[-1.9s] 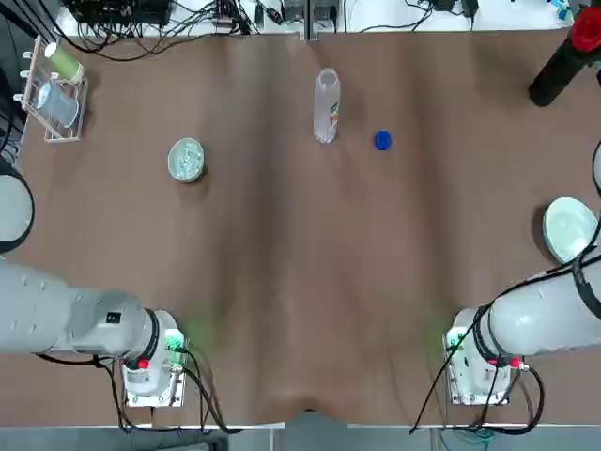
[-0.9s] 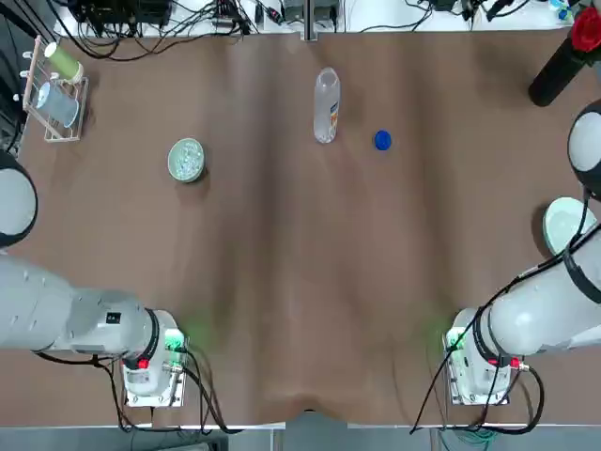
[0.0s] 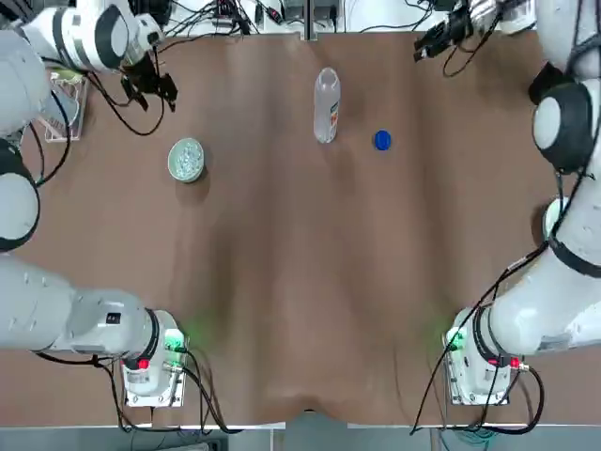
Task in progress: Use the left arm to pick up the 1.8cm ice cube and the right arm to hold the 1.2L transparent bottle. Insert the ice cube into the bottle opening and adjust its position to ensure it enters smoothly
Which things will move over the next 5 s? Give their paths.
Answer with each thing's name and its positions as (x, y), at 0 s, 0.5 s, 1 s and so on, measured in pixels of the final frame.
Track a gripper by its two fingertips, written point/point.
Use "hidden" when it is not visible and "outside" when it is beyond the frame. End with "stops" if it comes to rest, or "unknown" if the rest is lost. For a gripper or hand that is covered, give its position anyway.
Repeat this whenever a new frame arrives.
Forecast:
small ice cube: (187, 165) (187, 165) (187, 165) (187, 165) (187, 165) (187, 165) (187, 165) (187, 164) (186, 160) (182, 154) (175, 129)
left gripper: (146, 109)/(174, 110) (157, 139)/(183, 139) (166, 152)/(191, 153) (170, 157)/(195, 158) (173, 162)/(197, 163) (175, 166)/(198, 166) (179, 166)/(196, 166) (181, 164)/(193, 164) (181, 159)/(191, 160) (177, 154)/(188, 155) (170, 129)/(181, 130)
right gripper: (415, 45)/(415, 59) (378, 68)/(380, 89) (355, 81)/(358, 107) (341, 88)/(341, 113) (334, 94)/(334, 120) (332, 97)/(332, 123) stops

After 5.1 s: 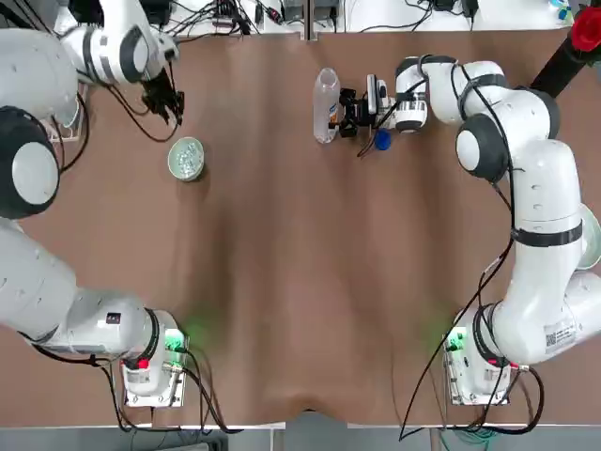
small ice cube: (174, 123) (196, 80) (234, 59) (287, 65) (319, 64) (325, 66) (326, 69) (328, 71) (327, 74) (326, 115) (326, 135)
left gripper: (168, 123)/(179, 124) (190, 81)/(202, 81) (228, 60)/(242, 59) (281, 67)/(294, 63) (313, 68)/(325, 62) (319, 70)/(331, 63) (321, 72)/(333, 67) (322, 74)/(334, 70) (321, 77)/(335, 72) (320, 77)/(336, 72) (311, 75)/(331, 69)

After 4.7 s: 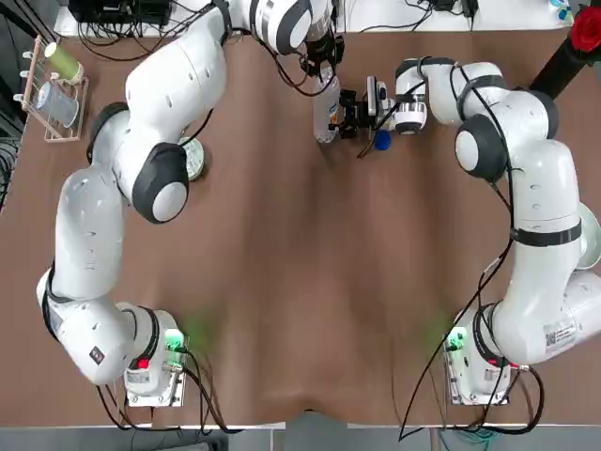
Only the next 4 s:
blue bottle cap: (382, 140) (382, 140) (382, 140) (383, 140) (390, 139) (397, 137) stops
left gripper: (319, 77)/(336, 72) (306, 74)/(328, 67) (293, 72)/(320, 62) (245, 49)/(277, 41) (171, 36)/(207, 31) (111, 33)/(147, 30) (103, 30)/(139, 30) (100, 31)/(136, 30) (98, 32)/(134, 30)
right gripper: (329, 102)/(329, 127) (330, 101)/(330, 126) (330, 99)/(330, 125) (339, 94)/(340, 121) (355, 88)/(358, 113) (377, 66)/(382, 89) (407, 40)/(414, 59) (454, 30)/(471, 38) (501, 20)/(529, 16)

